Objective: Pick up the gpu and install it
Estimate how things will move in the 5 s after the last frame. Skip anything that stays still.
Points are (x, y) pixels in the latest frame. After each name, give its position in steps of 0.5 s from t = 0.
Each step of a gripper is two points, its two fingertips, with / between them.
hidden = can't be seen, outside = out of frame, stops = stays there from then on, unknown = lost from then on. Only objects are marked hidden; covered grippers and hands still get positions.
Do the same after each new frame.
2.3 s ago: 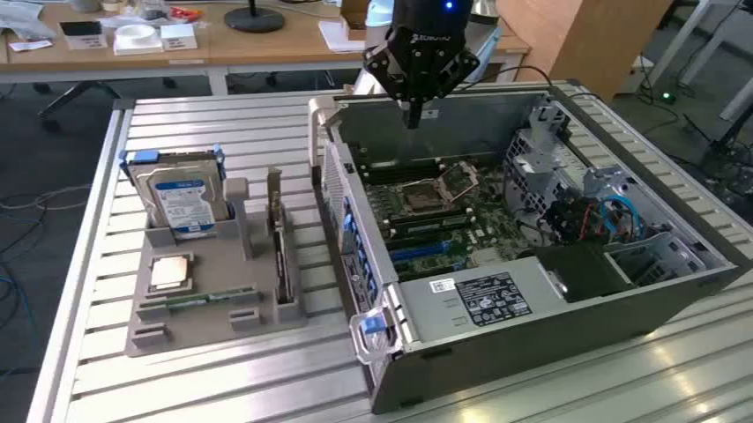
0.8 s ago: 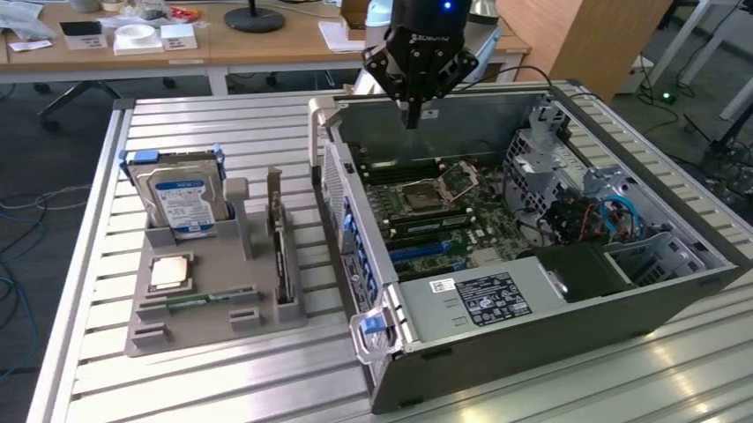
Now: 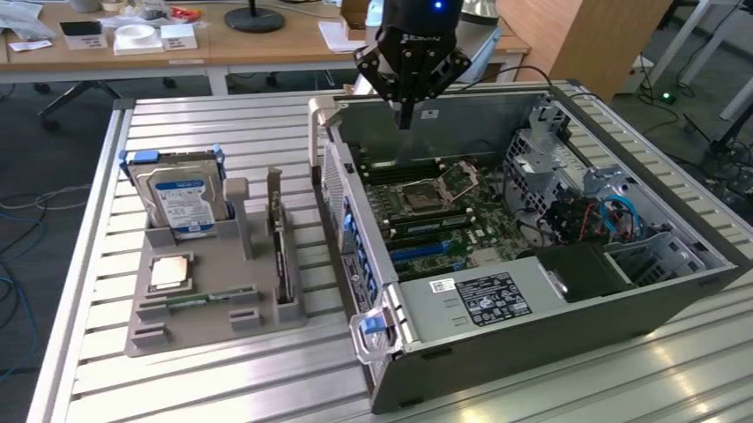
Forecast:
gripper: (400, 125)/(400, 125) (396, 126)/(396, 126) (392, 126)/(391, 126) (387, 127)/(386, 127) (382, 127)/(381, 127) (377, 127)/(376, 127) (371, 128)/(371, 128) (367, 128)/(366, 128) (362, 129)/(362, 129) (357, 129)/(356, 129) (353, 130)/(352, 130)

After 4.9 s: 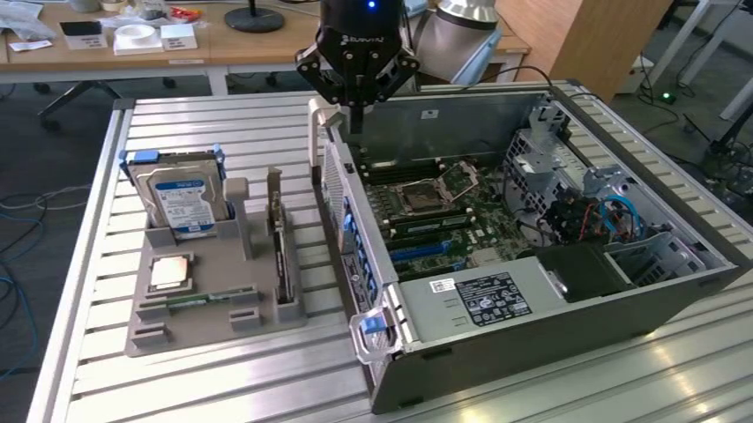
gripper: (353, 129)/(353, 130) (350, 130)/(350, 130) (347, 130)/(347, 130) (345, 130)/(344, 130) (342, 130)/(341, 131) (338, 131)/(337, 131) (330, 132)/(330, 132) (323, 132)/(322, 132) (314, 133)/(314, 133) (307, 134)/(307, 134) (305, 134)/(304, 134)

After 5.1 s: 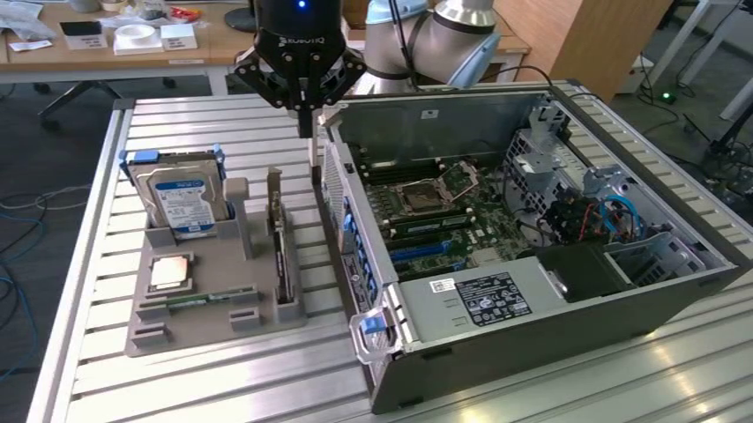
gripper: (305, 134)/(304, 134) (305, 134)/(304, 134) (303, 134)/(302, 134) (299, 135)/(298, 135) (294, 135)/(293, 135) (291, 135)/(290, 135) (290, 135)/(289, 135) (287, 136)/(287, 136) (283, 136)/(283, 136) stops

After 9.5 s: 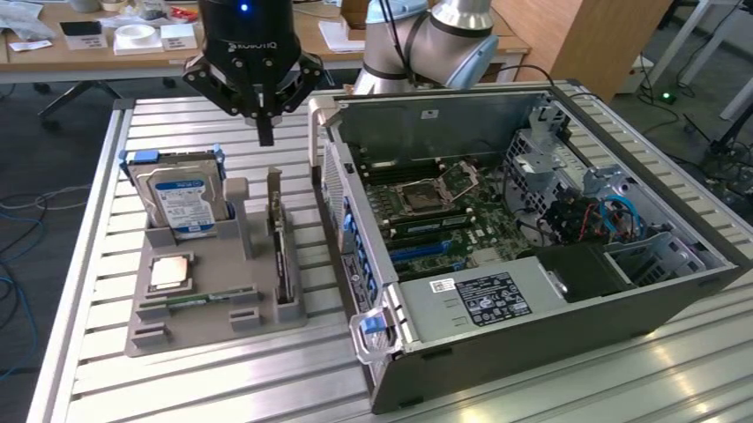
gripper: (267, 142)/(266, 142) (266, 146)/(266, 146) (266, 149)/(265, 149) (265, 152)/(265, 152) (265, 152)/(264, 152) (259, 153)/(258, 153) (258, 158)/(258, 158) stops

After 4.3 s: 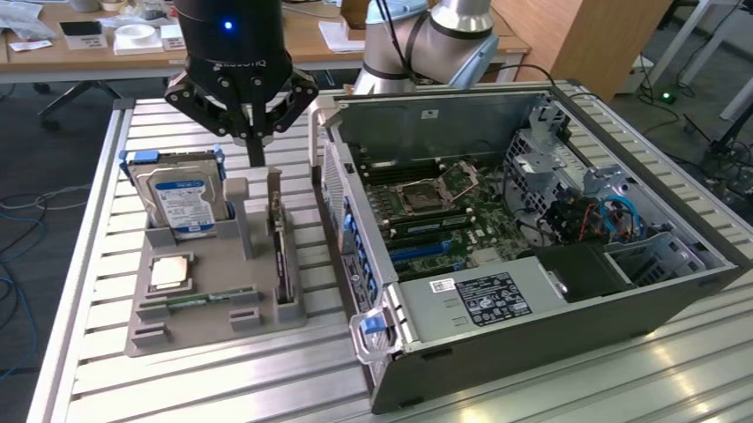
gripper: (258, 162)/(257, 162) (258, 162)/(257, 162) (263, 162)/(252, 163) (270, 161)/(245, 163) (273, 161)/(241, 163) (274, 167)/(242, 169) (274, 173)/(244, 175) (275, 179)/(245, 181) (276, 184)/(245, 186) (276, 187)/(246, 189) (276, 191)/(247, 194)

